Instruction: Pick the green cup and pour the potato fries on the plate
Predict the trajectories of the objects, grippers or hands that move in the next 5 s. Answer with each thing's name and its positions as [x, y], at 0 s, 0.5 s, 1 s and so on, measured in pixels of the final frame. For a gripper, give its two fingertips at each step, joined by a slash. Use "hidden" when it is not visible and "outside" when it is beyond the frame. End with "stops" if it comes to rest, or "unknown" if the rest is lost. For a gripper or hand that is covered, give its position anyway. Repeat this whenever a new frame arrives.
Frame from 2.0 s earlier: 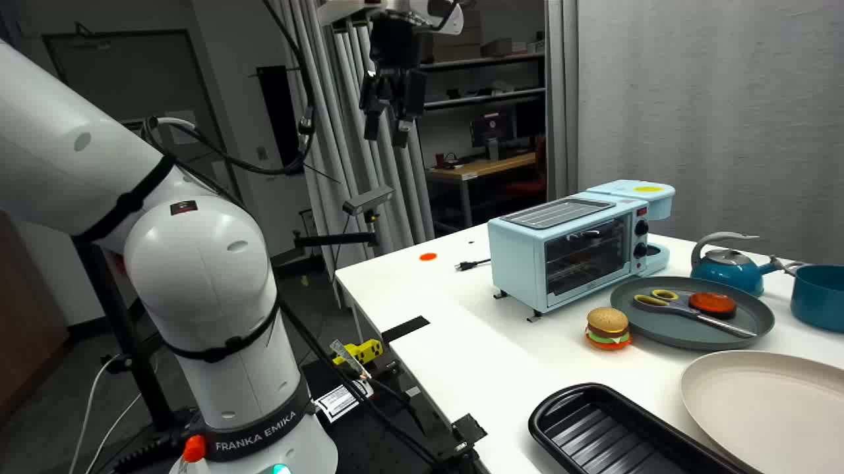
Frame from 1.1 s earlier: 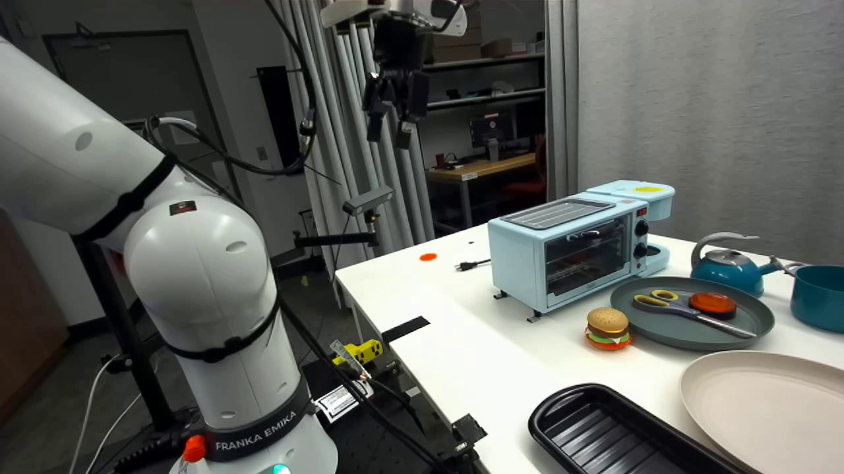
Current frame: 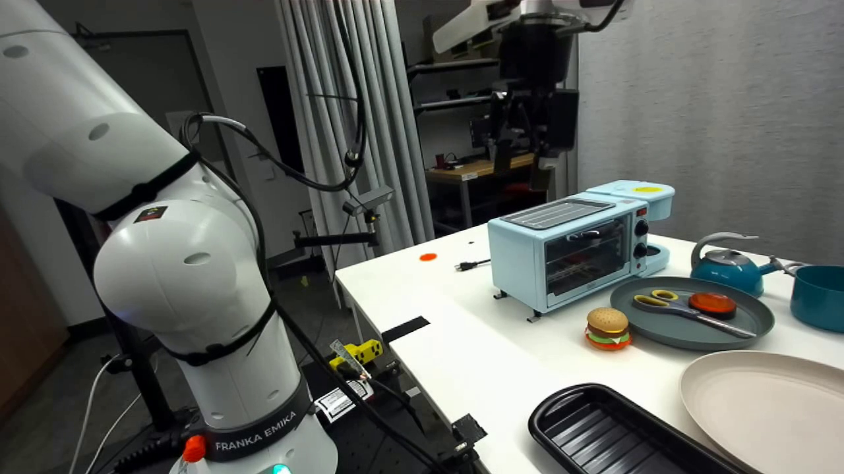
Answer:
gripper: [540, 188]/[505, 175] [600, 208]/[559, 188] [602, 207]/[561, 187] [608, 226]/[567, 204] [675, 279]/[623, 247] [748, 333]/[681, 290] outside/[762, 334] outside/[807, 352] outside/[803, 350] outside/[795, 362] outside/[823, 398]

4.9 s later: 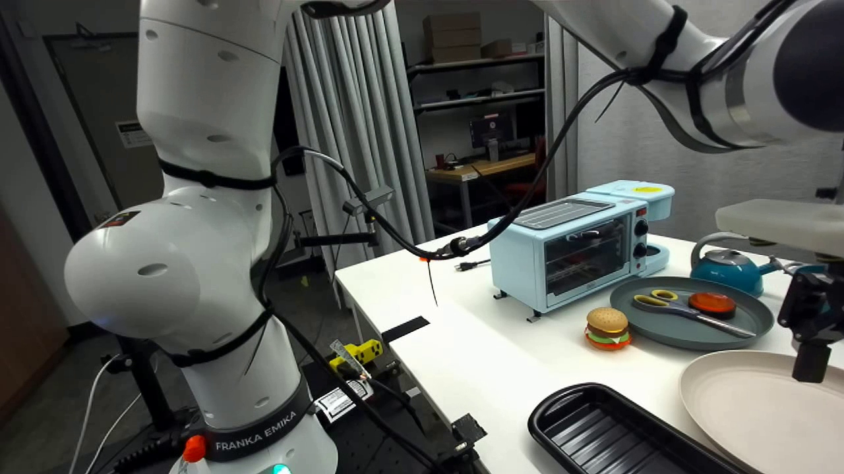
gripper: outside/[813, 385] outside outside outside/[843, 456] outside/[822, 462] outside outside outside outside outside outside

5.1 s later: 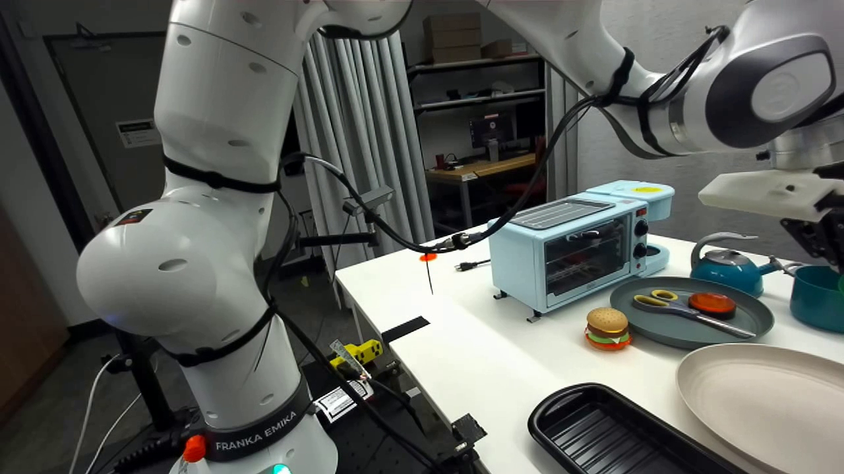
green cup: [843, 284] hidden hidden hidden [841, 244] [843, 230] hidden hidden hidden hidden hidden
yellow potato fry: hidden hidden hidden hidden hidden hidden hidden [803, 386] [762, 389] [752, 390] [752, 390]
yellow potato fry: hidden hidden hidden hidden hidden hidden hidden [789, 427] [764, 413] [758, 409] [758, 409]
gripper: outside outside outside outside outside/[843, 235] outside outside outside outside outside outside

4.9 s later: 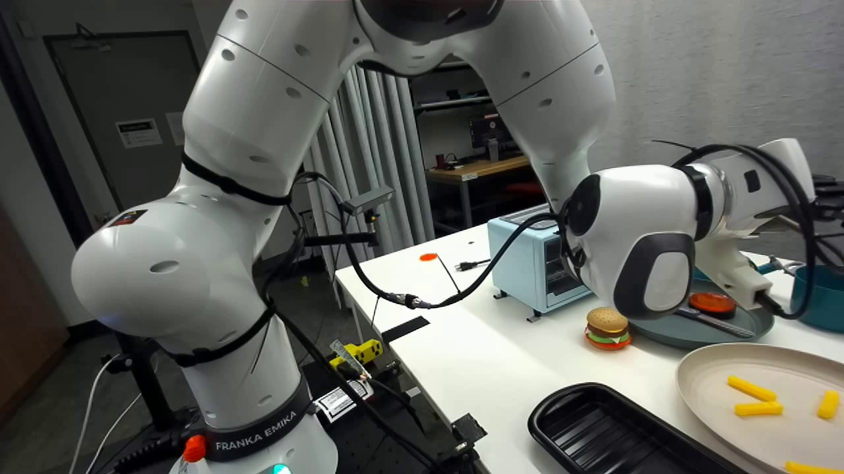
green cup: hidden [841, 216] hidden hidden [837, 329] hidden hidden hidden hidden hidden hidden

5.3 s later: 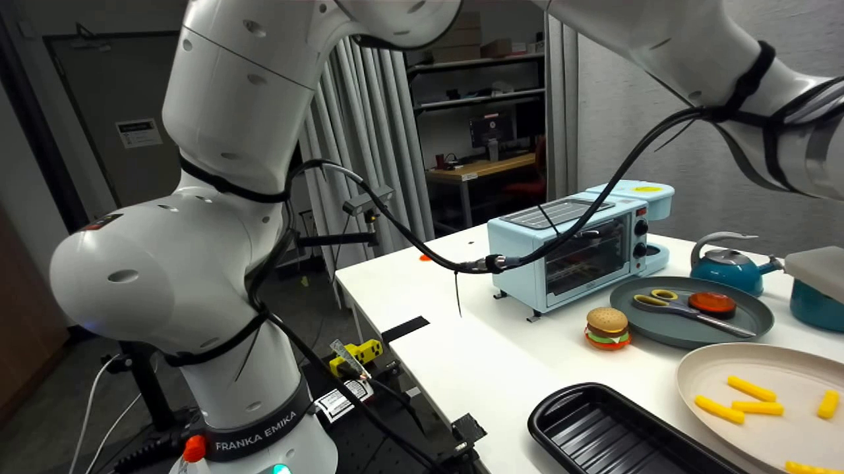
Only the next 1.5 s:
gripper: outside outside outside/[775, 323] outside/[768, 321]

